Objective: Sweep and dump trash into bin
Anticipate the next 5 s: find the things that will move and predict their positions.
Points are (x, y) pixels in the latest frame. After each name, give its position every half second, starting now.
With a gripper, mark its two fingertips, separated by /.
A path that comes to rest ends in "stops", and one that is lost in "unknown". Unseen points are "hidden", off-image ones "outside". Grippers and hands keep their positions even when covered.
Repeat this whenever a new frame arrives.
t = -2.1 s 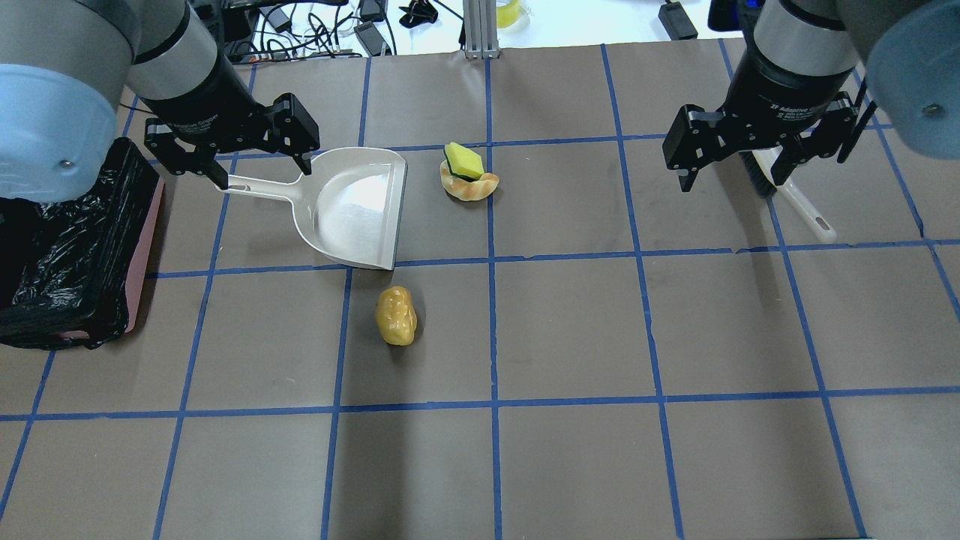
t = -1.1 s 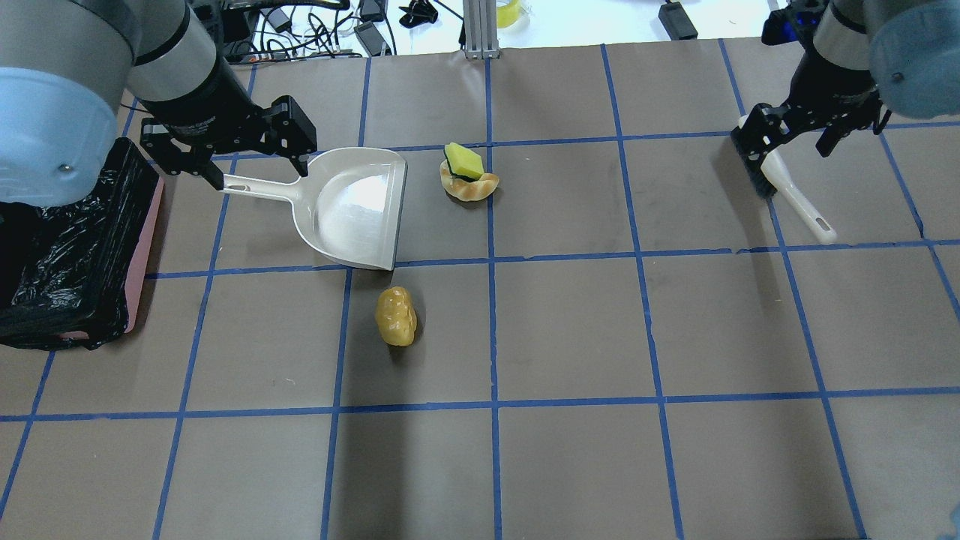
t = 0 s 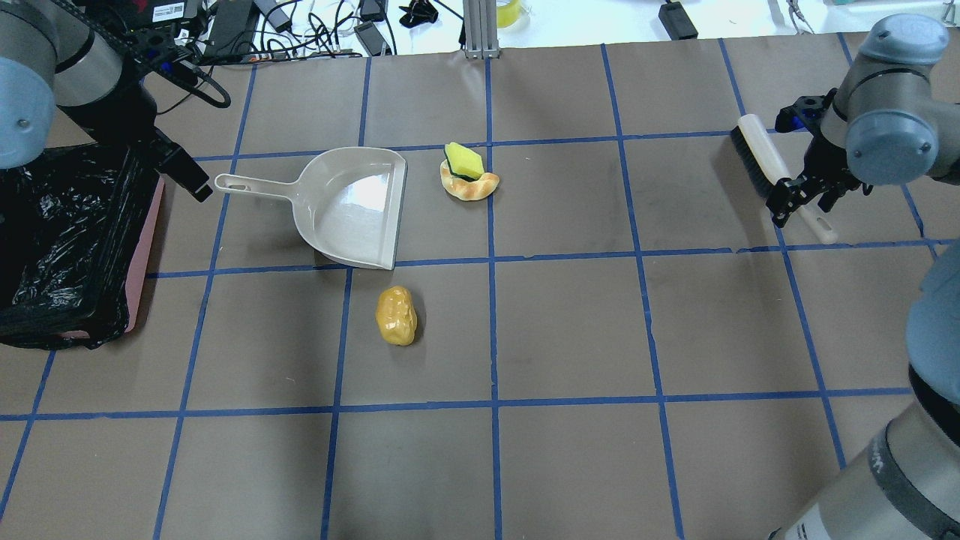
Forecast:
white dustpan: (336, 206) (336, 206) (336, 206) (336, 206) (336, 206) (337, 202) (342, 193) (346, 196) (348, 197) (337, 196) (310, 211)
white hand brush with black bristles: (778, 175) (778, 175) (776, 175) (750, 165) (710, 153) (592, 166) (512, 179) (433, 198) (371, 200) (409, 196) (455, 254)
yellow sponge piece: (463, 160) (463, 160) (463, 160) (463, 160) (463, 160) (463, 160) (463, 160) hidden hidden (345, 169) (323, 185)
croissant: (468, 183) (468, 183) (468, 183) (468, 183) (468, 183) (468, 183) (458, 184) (418, 188) (352, 193) (340, 195) (315, 211)
robot's left gripper: (165, 164)/(207, 196) (189, 145)/(209, 189) (206, 137)/(212, 185) (240, 146)/(238, 192) (258, 161)/(254, 203) (265, 172)/(262, 210) (275, 188)/(273, 203) (280, 187)/(278, 202) (282, 184)/(281, 200) (272, 180)/(270, 196) (241, 191)/(238, 208)
robot's right gripper: (778, 224)/(820, 211) (787, 222)/(820, 212) (794, 219)/(814, 213) (799, 212)/(814, 208) (722, 198)/(738, 194) (595, 213)/(611, 210) (526, 225)/(541, 221) (441, 248)/(456, 247) (368, 250)/(383, 250) (418, 232)/(435, 230) (475, 304)/(493, 304)

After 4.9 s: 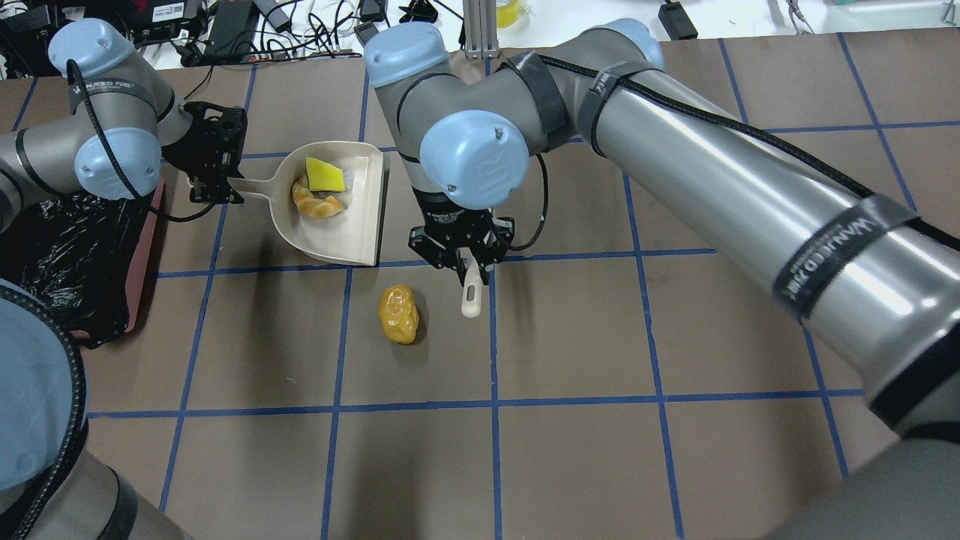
white dustpan: (312, 201) (303, 250) (301, 274) (302, 276) (301, 275) (297, 260) (268, 237) (230, 213) (180, 192) (73, 186) (24, 214)
white hand brush with black bristles: (456, 228) (452, 358) (432, 404) (387, 361) (340, 328) (333, 320) (402, 274) (500, 218) (600, 170) (714, 166) (771, 188)
yellow sponge piece: (324, 175) (319, 223) (317, 246) hidden hidden hidden hidden hidden (191, 185) (84, 178) (20, 208)
croissant: (317, 201) (309, 249) (306, 273) hidden hidden hidden hidden hidden (173, 206) (66, 204) (9, 231)
yellow-brown potato: (396, 315) hidden hidden hidden hidden hidden hidden hidden (199, 222) (97, 213) (29, 241)
robot's left gripper: (245, 186)/(242, 203) (234, 232)/(230, 249) (231, 255)/(226, 273) (233, 255)/(228, 273) (232, 252)/(227, 270) (229, 241)/(225, 258) (226, 235)/(223, 253) (194, 217)/(193, 235) (96, 209)/(97, 226) outside outside
robot's right gripper: (465, 281)/(483, 280) (455, 413)/(473, 415) (408, 452)/(426, 456) (369, 404)/(385, 408) (318, 370)/(335, 373) (318, 364)/(335, 366) (372, 338)/(389, 338) (470, 268)/(489, 267) (599, 214)/(618, 214) (722, 217)/(740, 216) (781, 239)/(797, 238)

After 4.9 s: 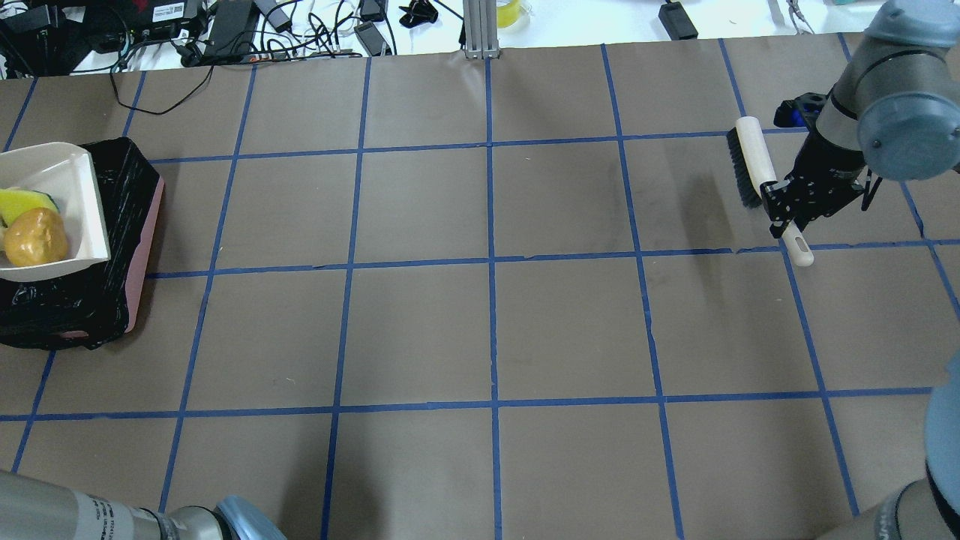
white dustpan: (27, 212) (11, 222) (3, 234) (3, 229) (3, 218) (3, 206) (32, 187) (101, 174) (190, 170) (278, 165) (321, 170)
white hand brush with black bristles: (766, 186) (789, 198) stops
yellow sponge piece: (24, 206) (3, 218) hidden (66, 248) (66, 270) stops
croissant: (9, 231) hidden hidden (48, 232) (67, 251) stops
yellow-brown potato: (34, 239) (6, 251) (4, 267) (78, 264) hidden hidden hidden hidden hidden hidden hidden
robot's left gripper: outside outside outside outside outside outside outside (11, 122)/(4, 142) (135, 131)/(131, 150) (204, 146)/(200, 164) (252, 156)/(249, 173)
robot's right gripper: (773, 234)/(789, 233) (797, 244)/(813, 244) (792, 245)/(808, 245) (791, 249)/(807, 248) (791, 251)/(808, 249) (781, 239)/(824, 236) (783, 203)/(842, 196) (775, 180)/(848, 167) (730, 163)/(815, 150) (717, 144)/(806, 134) (713, 144)/(803, 135)

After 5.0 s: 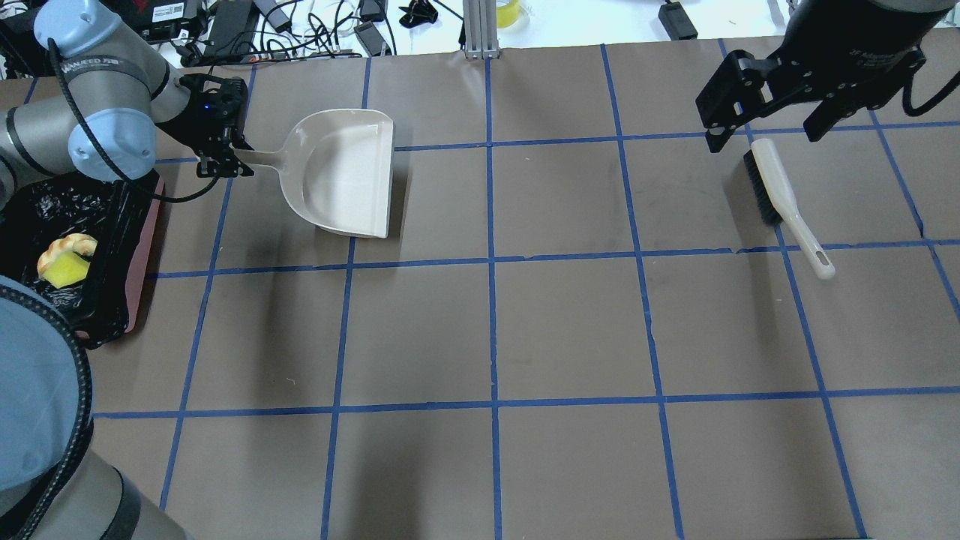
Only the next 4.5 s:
white dustpan: (324, 171) (329, 180) (332, 189) stops
robot's left gripper: (253, 157)/(251, 174) (262, 168)/(260, 184) (269, 176)/(267, 193) (269, 156)/(265, 194) (301, 125)/(310, 166) (297, 98)/(327, 136) (244, 106)/(300, 130) (195, 152)/(270, 159) (173, 192)/(255, 190) (171, 198)/(253, 194)

